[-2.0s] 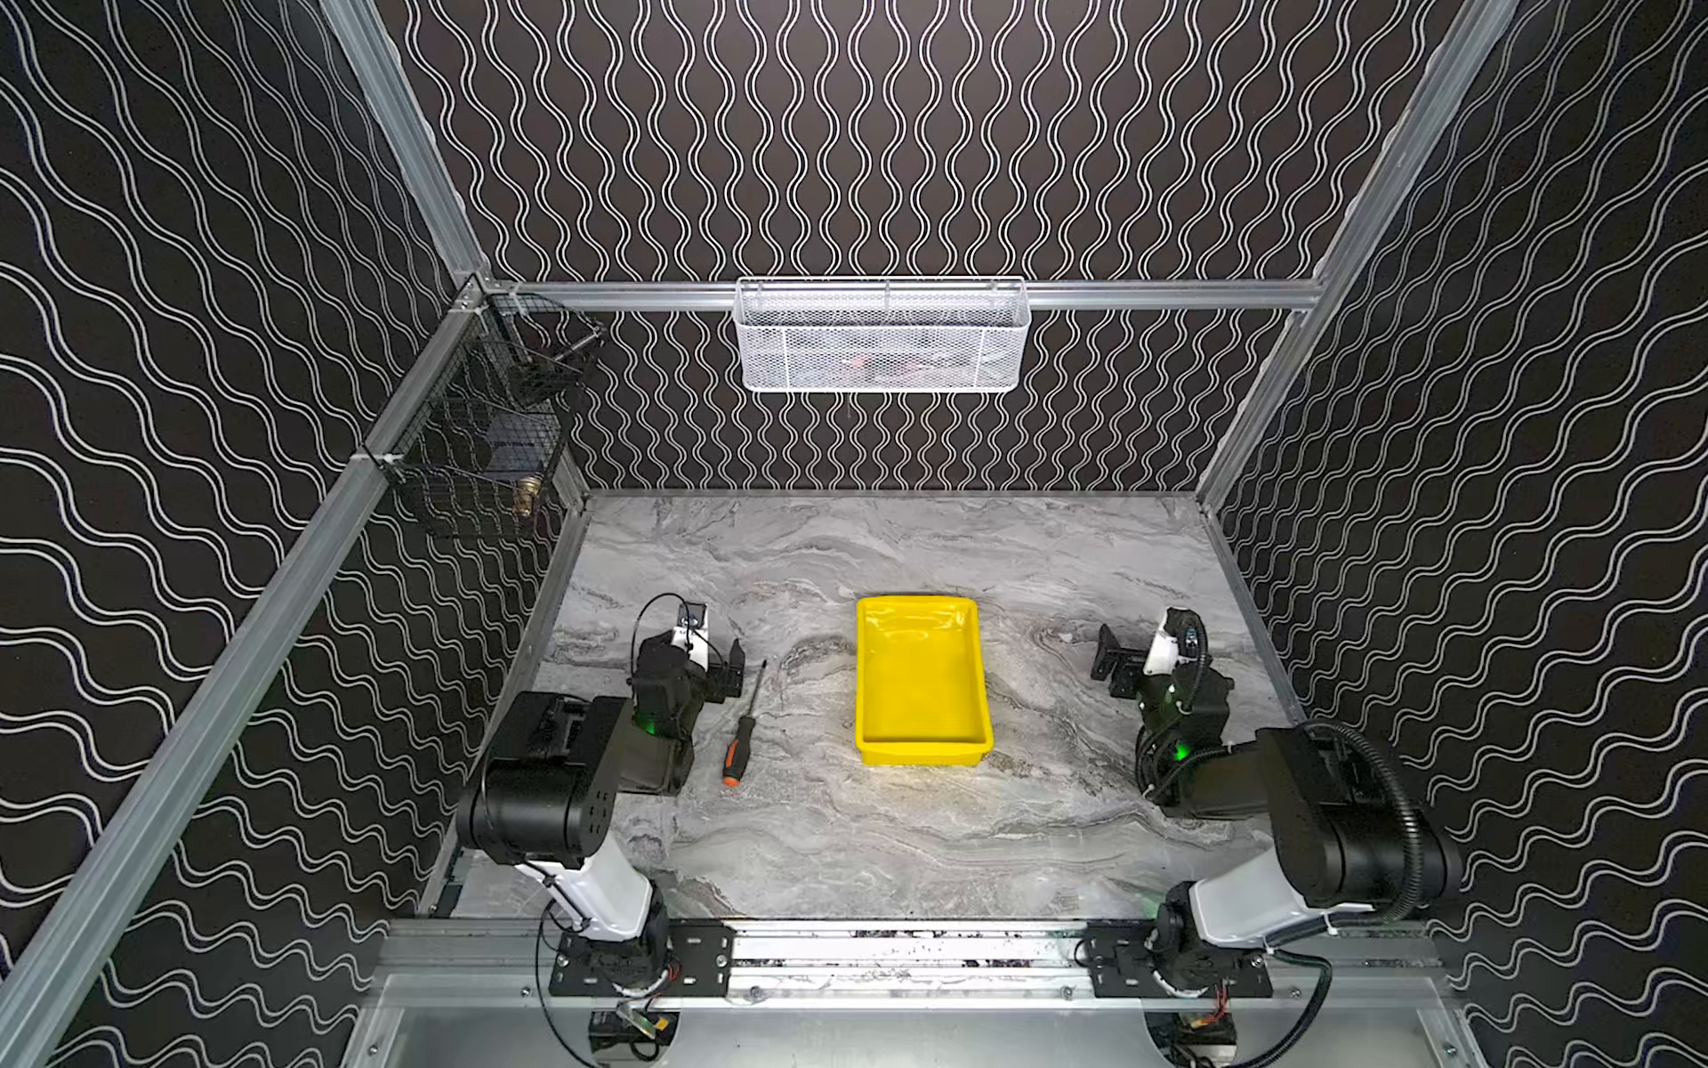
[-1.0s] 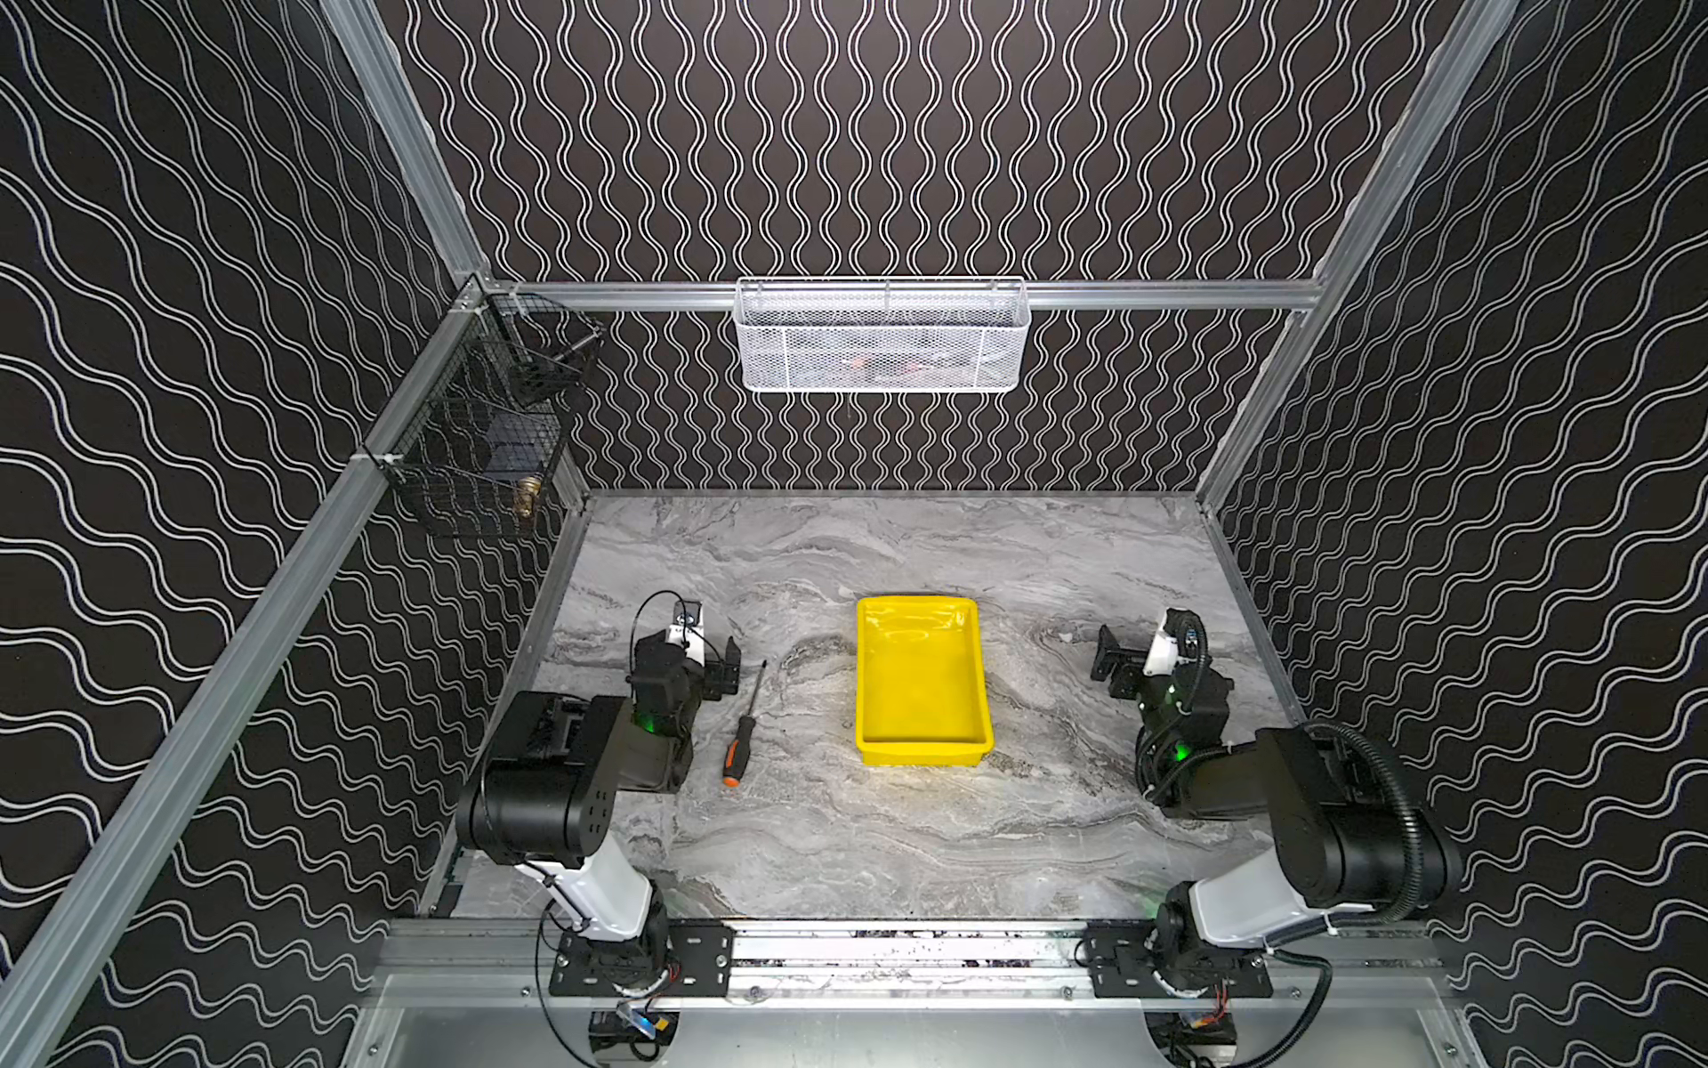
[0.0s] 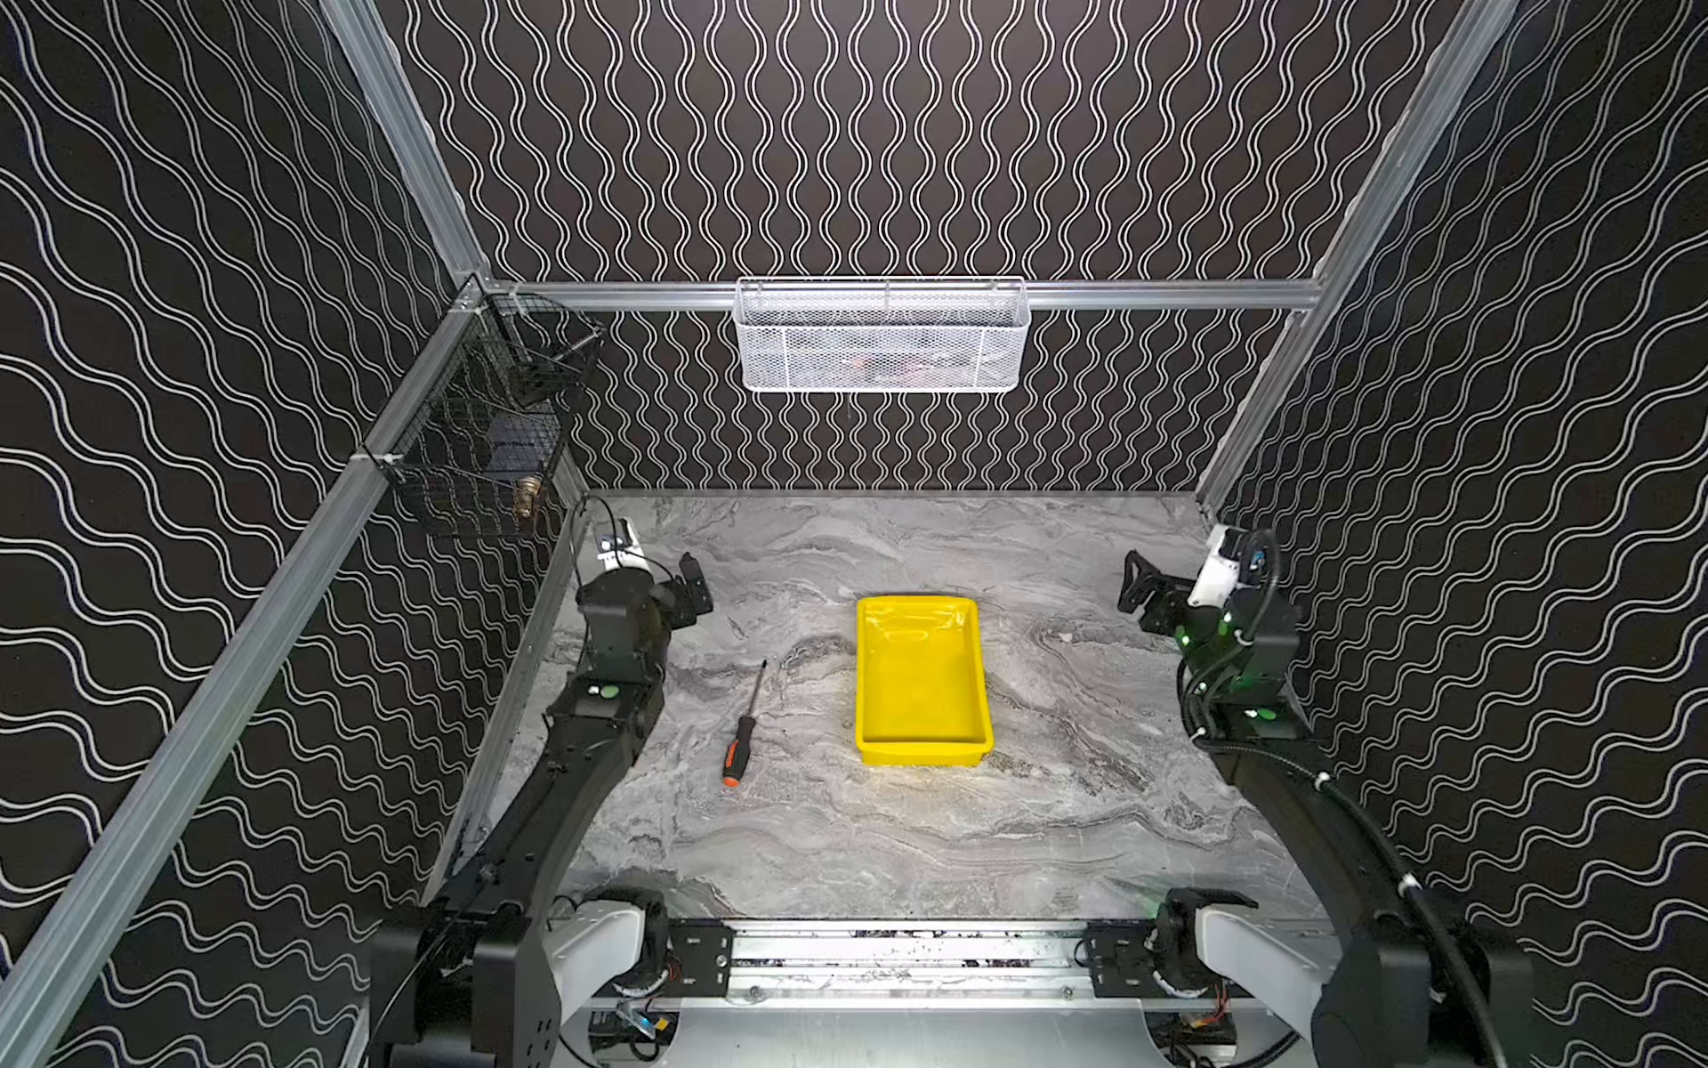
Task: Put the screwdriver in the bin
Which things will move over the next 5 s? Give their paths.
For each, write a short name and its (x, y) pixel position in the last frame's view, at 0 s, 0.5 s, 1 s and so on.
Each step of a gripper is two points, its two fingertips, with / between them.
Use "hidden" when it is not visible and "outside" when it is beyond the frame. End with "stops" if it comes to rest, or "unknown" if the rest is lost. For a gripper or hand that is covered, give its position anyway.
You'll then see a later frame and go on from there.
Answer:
black and orange screwdriver: (745, 729) (745, 729) (745, 729) (745, 729) (745, 729) (745, 729) (747, 721) (770, 687) (892, 665) (924, 688) (925, 699)
left gripper: (603, 555)/(688, 555) (643, 629)/(722, 631) (686, 700)/(758, 702) (688, 740)/(763, 740) (696, 745)/(763, 745) (727, 747)/(756, 750) (731, 739)/(755, 742) (754, 703)/(778, 708) (871, 681)/(893, 691) (902, 701)/(924, 714) (904, 710)/(925, 723)
right gripper: (1129, 553)/(1214, 547) (1101, 596)/(1177, 587) (1076, 638)/(1142, 627) (1068, 656)/(1130, 645) stops

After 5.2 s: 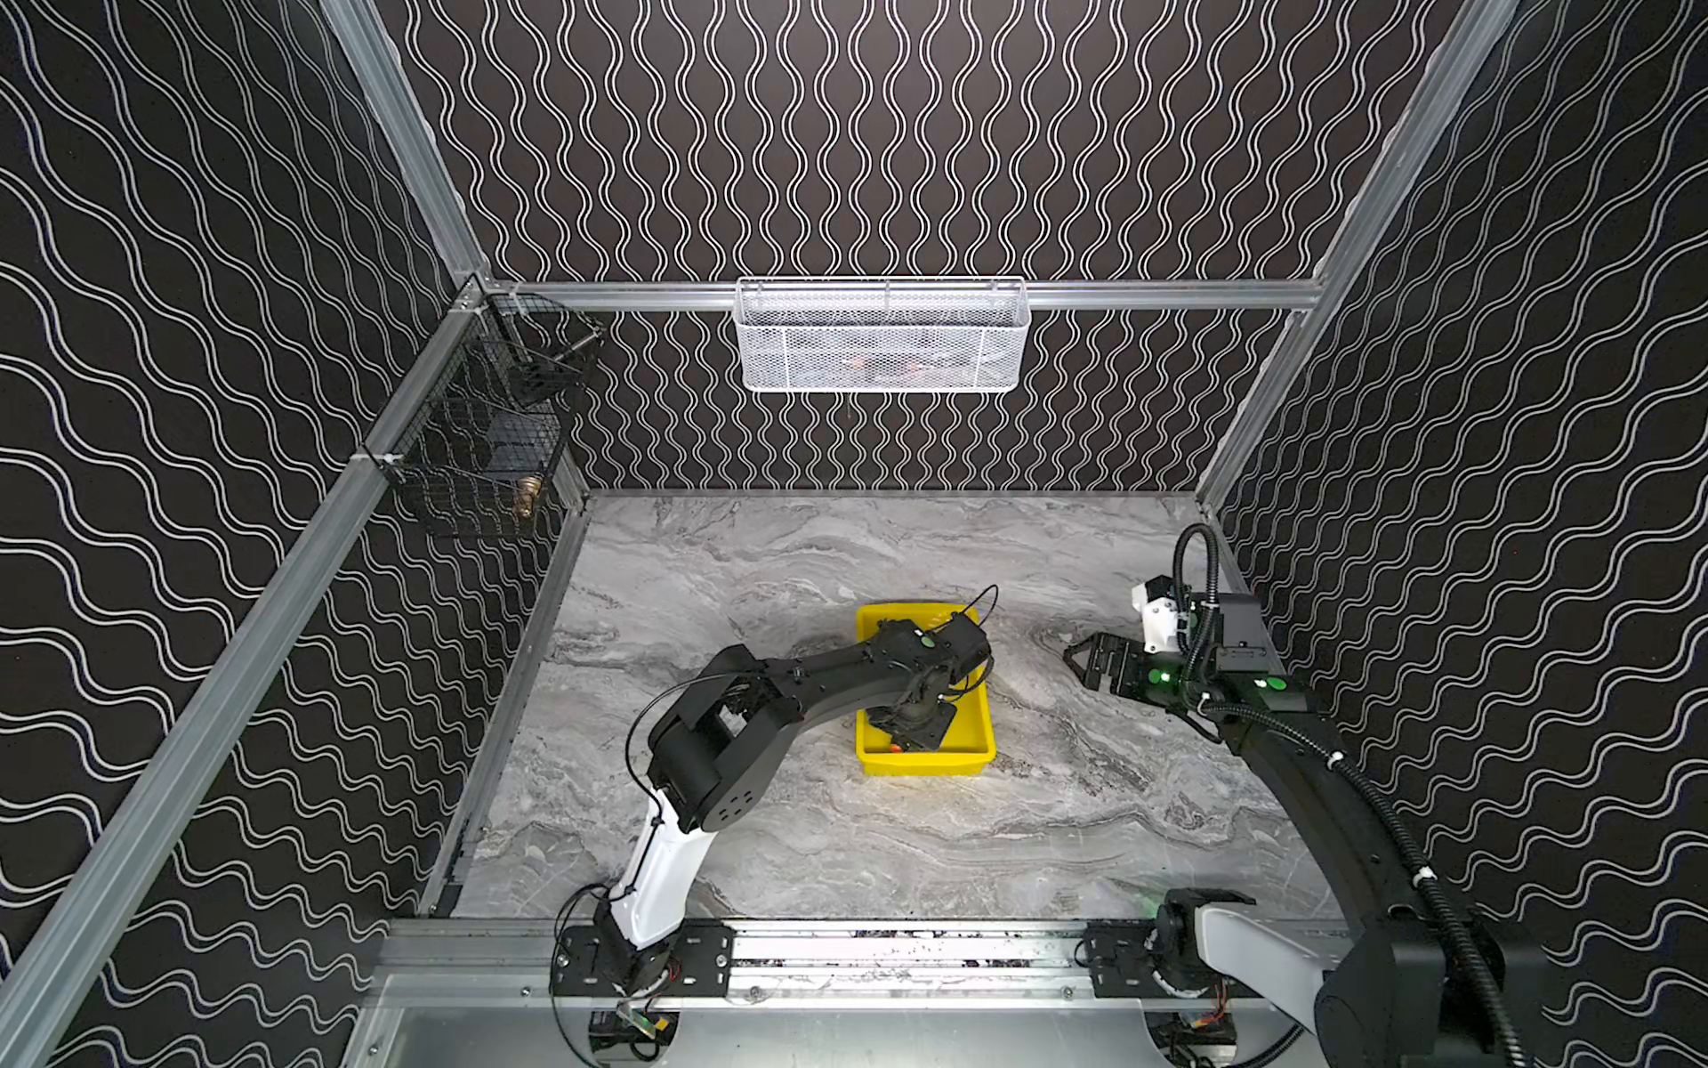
left gripper: (905, 713)/(926, 726) (898, 710)/(931, 729) (892, 691)/(945, 720) (902, 657)/(958, 684) (819, 593)/(894, 611) (720, 601)/(803, 609) (629, 621)/(717, 620) (626, 641)/(704, 640) (637, 643)/(710, 643) (647, 642)/(717, 643) (658, 638)/(727, 641)
right gripper: (1062, 654)/(1124, 643) (1063, 654)/(1124, 643) (1065, 653)/(1124, 643) (1065, 651)/(1126, 641) (1073, 617)/(1142, 609) (1088, 600)/(1166, 594) (1100, 598)/(1182, 595) (1102, 616)/(1178, 613) (1104, 634)/(1175, 629) stops

